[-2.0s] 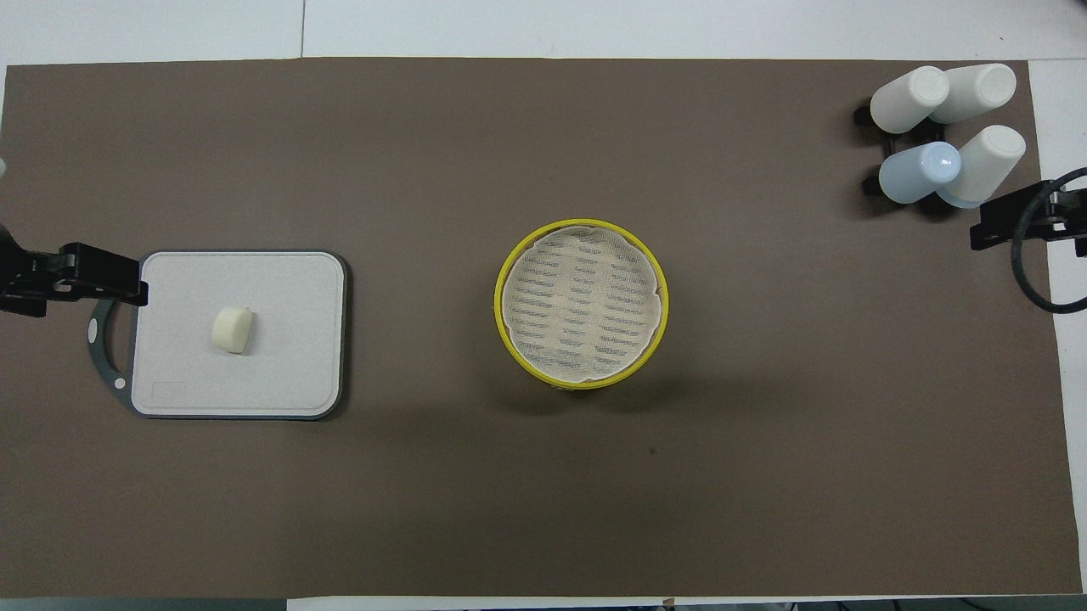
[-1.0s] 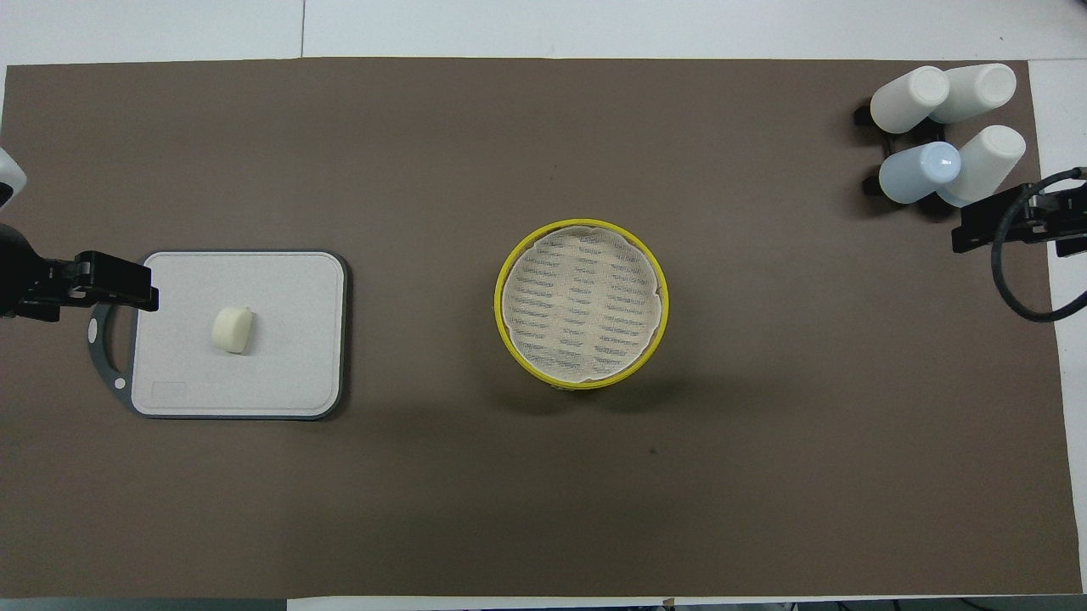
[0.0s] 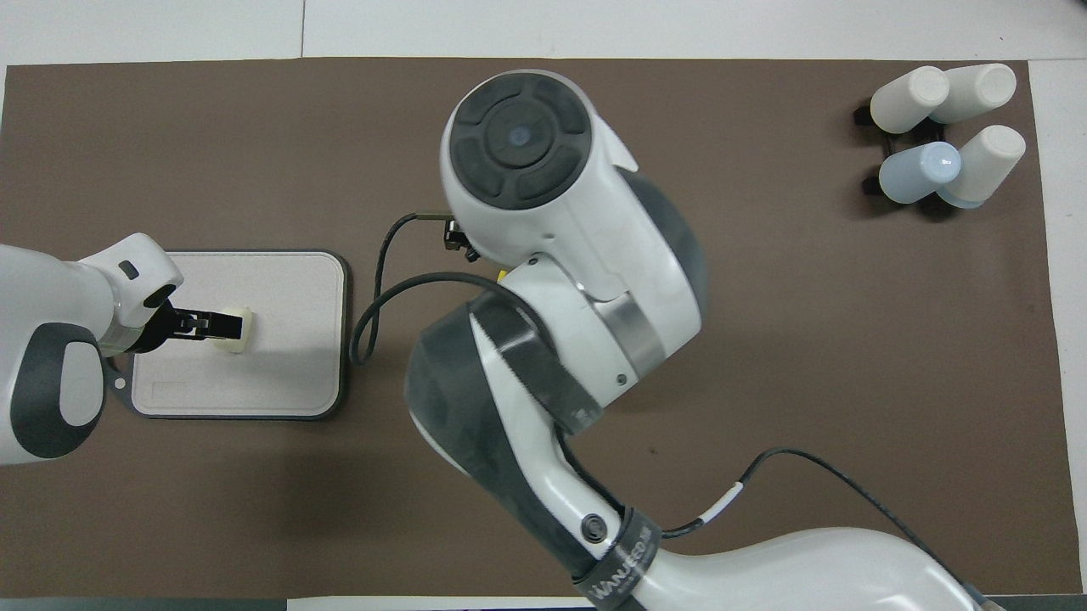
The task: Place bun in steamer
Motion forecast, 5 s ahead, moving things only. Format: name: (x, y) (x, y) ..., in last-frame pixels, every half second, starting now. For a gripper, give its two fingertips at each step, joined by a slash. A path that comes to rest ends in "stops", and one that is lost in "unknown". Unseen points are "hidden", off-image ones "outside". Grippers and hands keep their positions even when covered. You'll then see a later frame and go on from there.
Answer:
small white bun: (233, 329) (233, 329) (233, 328) (221, 317) (155, 294) (148, 295) (185, 295) (448, 294) hidden hidden (566, 316)
yellow-rimmed steamer lid with cloth: (581, 304) (581, 304) (581, 304) (581, 304) (581, 304) (587, 304) (661, 287) (902, 193) (918, 203) (914, 204) hidden
robot's left gripper: (230, 326)/(165, 325) (258, 327)/(201, 322) (244, 326)/(224, 324) (226, 303)/(204, 302) (170, 280)/(140, 281) (166, 280)/(136, 282) (189, 273)/(158, 277) (480, 277)/(456, 287) (575, 311)/(554, 319) (579, 301)/(537, 317) (470, 265)/(403, 294)
robot's right gripper: (565, 251)/(485, 244) (527, 285)/(459, 280) (530, 302)/(476, 299) (525, 307)/(481, 305) (522, 311)/(489, 309) (503, 308)/(496, 308) (638, 235)/(631, 236) (816, 208)/(808, 210) (828, 219)/(820, 221) (823, 222)/(816, 224) (775, 213)/(768, 215)

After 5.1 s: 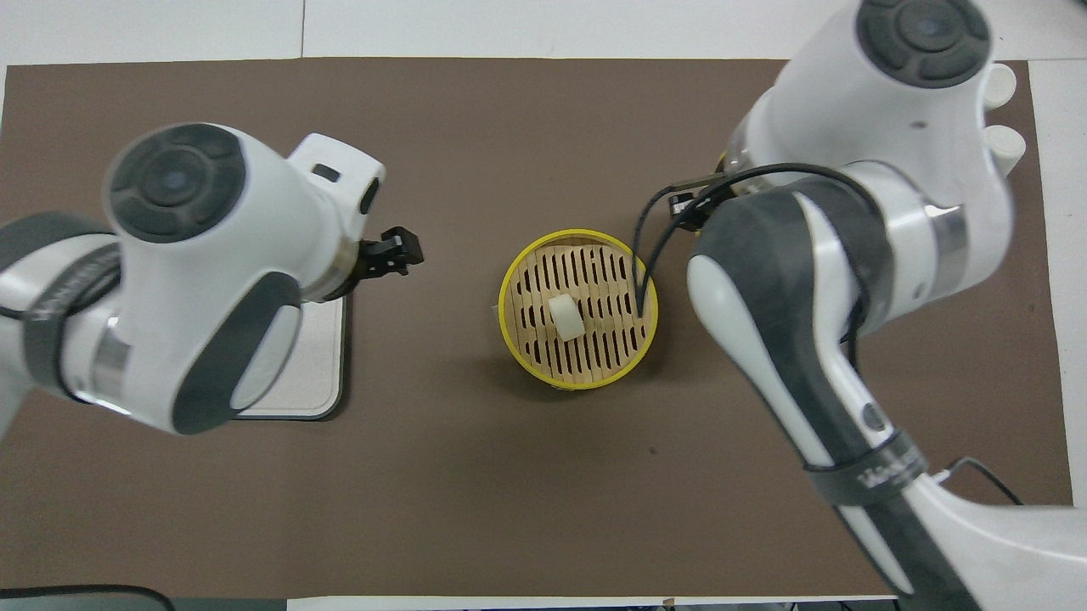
yellow-rimmed steamer lid with cloth: hidden (645, 265) (593, 292) (586, 298) stops
robot's left gripper: (400, 262)/(326, 289) (191, 271)/(105, 290) (161, 289)/(70, 303) (154, 295)/(61, 308) (160, 288)/(68, 300) (152, 280)/(59, 291) (149, 279)/(56, 288) stops
robot's right gripper: (710, 225)/(703, 226) (503, 274)/(497, 274) (508, 282)/(501, 282) (502, 296)/(496, 296) (498, 304)/(491, 304) (501, 311)/(489, 310) (537, 291)/(475, 285) (763, 203)/(681, 194) (988, 246)/(892, 241) (1048, 258)/(950, 259) (1041, 258)/(943, 260)

